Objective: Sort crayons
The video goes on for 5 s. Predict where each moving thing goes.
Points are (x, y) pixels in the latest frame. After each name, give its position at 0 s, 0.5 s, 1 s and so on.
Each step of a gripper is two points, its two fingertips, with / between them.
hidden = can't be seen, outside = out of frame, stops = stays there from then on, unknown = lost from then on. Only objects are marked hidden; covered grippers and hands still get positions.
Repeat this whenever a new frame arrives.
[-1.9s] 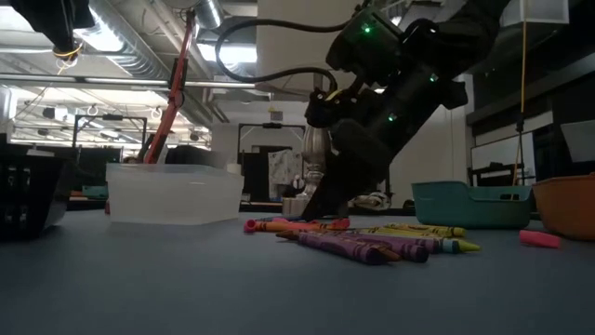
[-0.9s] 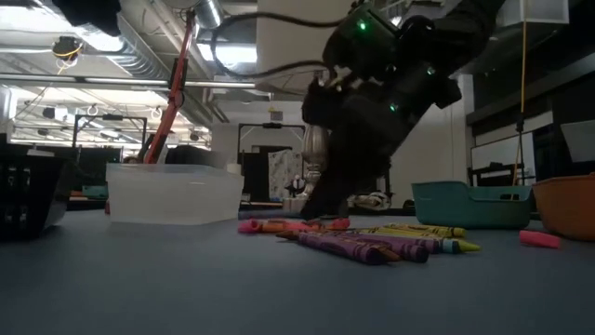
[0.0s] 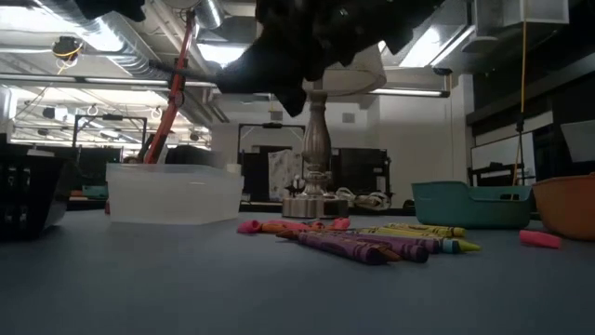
blue crayon: (186, 73) (175, 45) (174, 44) (174, 44) (174, 44) (135, 50) (70, 59) (2, 97) hidden hidden hidden
robot's left gripper: (144, 19)/(140, 4) (169, 32)/(167, 21) (166, 41)/(163, 29) (162, 47)/(157, 36) (167, 62)/(163, 54) (163, 57)/(163, 56) (91, 51)/(89, 50) outside outside outside outside
robot's right gripper: (221, 77)/(222, 79) (208, 51)/(209, 53) (208, 51)/(209, 54) (208, 51)/(209, 53) (208, 51)/(209, 54) (208, 49)/(209, 57) (223, 73)/(226, 91) (250, 105)/(252, 122) (251, 96)/(253, 114) (286, 112)/(285, 129) (386, 194)/(383, 192)

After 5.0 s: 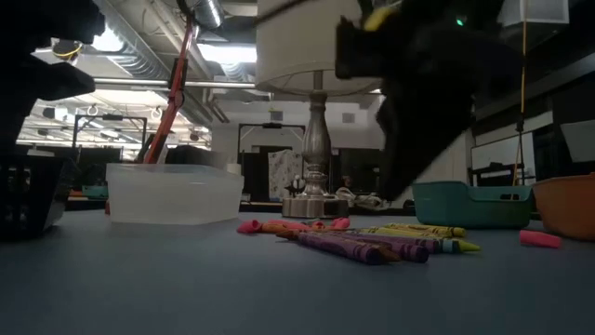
yellow crayon: (423, 229) (423, 229) (423, 229) (423, 229) (422, 229) (419, 229) (416, 229) (394, 210) (393, 144) (453, 115) (514, 129)
robot's left gripper: outside (8, 148)/outside (12, 148)/outside (29, 146)/(7, 142) (31, 146)/(10, 142) (42, 140)/(21, 135) (102, 108)/(88, 101) (174, 62)/(168, 54) (198, 72)/(196, 65) (208, 79)/(207, 73) (209, 80)/(207, 74)
robot's right gripper: (386, 194)/(383, 192) (449, 206)/(440, 197) (463, 202)/(452, 192) (458, 189)/(455, 189) (442, 231)/(442, 230) (441, 238)/(441, 237) (440, 237)/(440, 237) (419, 211)/(419, 211) (420, 140)/(419, 140) (478, 110)/(476, 111) (539, 124)/(539, 125)

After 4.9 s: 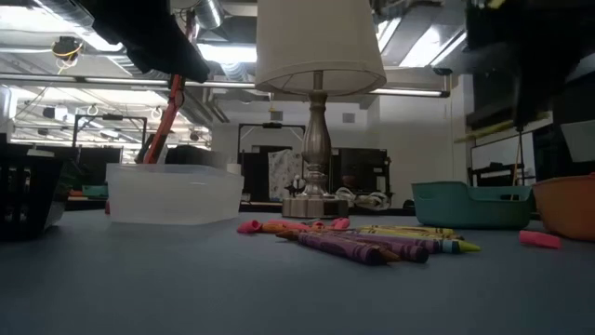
yellow crayon: (502, 127) (563, 139) hidden hidden hidden hidden hidden hidden hidden hidden hidden
pink eraser cap: (249, 226) (249, 226) (249, 226) (249, 226) (249, 226) (249, 226) (249, 226) (248, 226) (240, 226) (235, 226) (234, 226)
robot's left gripper: (209, 80)/(207, 74) (208, 80)/(207, 74) (209, 80)/(207, 74) (251, 27)/(251, 18) (290, 24)/(290, 12) (317, 112)/(316, 104) (302, 195)/(301, 192) (275, 222)/(273, 222) (264, 231)/(262, 232) (259, 234)/(256, 235) (258, 235)/(257, 235)
robot's right gripper: (523, 120)/(523, 121) outside outside outside outside stops

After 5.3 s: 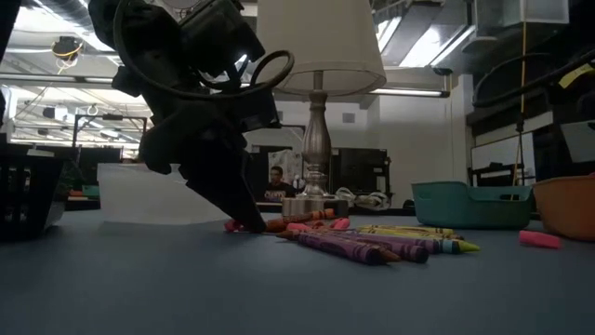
orange crayon: (285, 221) (288, 135) (291, 49) hidden hidden hidden hidden hidden hidden hidden hidden
robot's left gripper: (259, 234)/(259, 234) (269, 194)/(269, 194) (262, 65)/(261, 64) outside outside outside outside outside outside (89, 73)/(77, 55) (215, 93)/(214, 88)
robot's right gripper: outside (593, 149)/outside (528, 113)/(530, 120) (471, 49)/(471, 62) (436, 53)/(438, 64) (398, 135)/(401, 138) (397, 197)/(399, 195) (402, 222)/(404, 219) (415, 236)/(415, 232) stops

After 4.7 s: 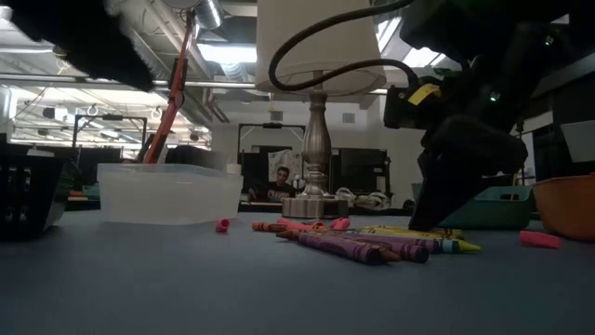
yellow crayon: (412, 231) (408, 215) (415, 180) (452, 136) (512, 132) (575, 140) (578, 166) hidden hidden hidden hidden
robot's left gripper: (156, 89)/(150, 81) (240, 89)/(239, 85) (267, 91)/(267, 86) (275, 94)/(276, 90) (277, 92)/(278, 88) (277, 92)/(278, 88) (277, 92)/(278, 88) (304, 40)/(305, 31) (333, 51)/(333, 42) (320, 121)/(320, 118) (297, 211)/(295, 212)
robot's right gripper: (415, 234)/(415, 234) (414, 233)/(414, 232) (403, 169)/(403, 170) (454, 128)/(455, 129) (506, 128)/(507, 128) (590, 136)/(591, 136) (593, 162)/(593, 162) (593, 188)/outside outside outside outside

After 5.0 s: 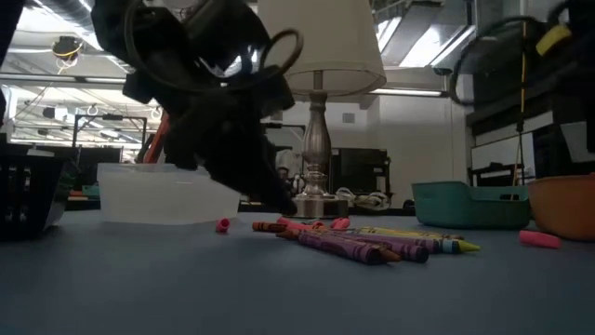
orange crayon: (297, 228) (291, 228) (284, 227) (278, 227) hidden hidden hidden hidden hidden hidden hidden
robot's left gripper: (297, 211)/(295, 212) (284, 230)/(282, 232) (277, 235)/(276, 236) (277, 220)/(277, 220) (277, 86)/(276, 85) outside outside outside outside outside outside
robot's right gripper: outside (510, 84)/(513, 85) (466, 49)/(466, 56) (450, 26)/(451, 38) (444, 56)/(445, 65) (436, 113)/(438, 116) (428, 137)/(431, 137) (405, 160)/(410, 159) (396, 190)/(403, 188) (403, 227)/(409, 222) (405, 243)/(410, 236)

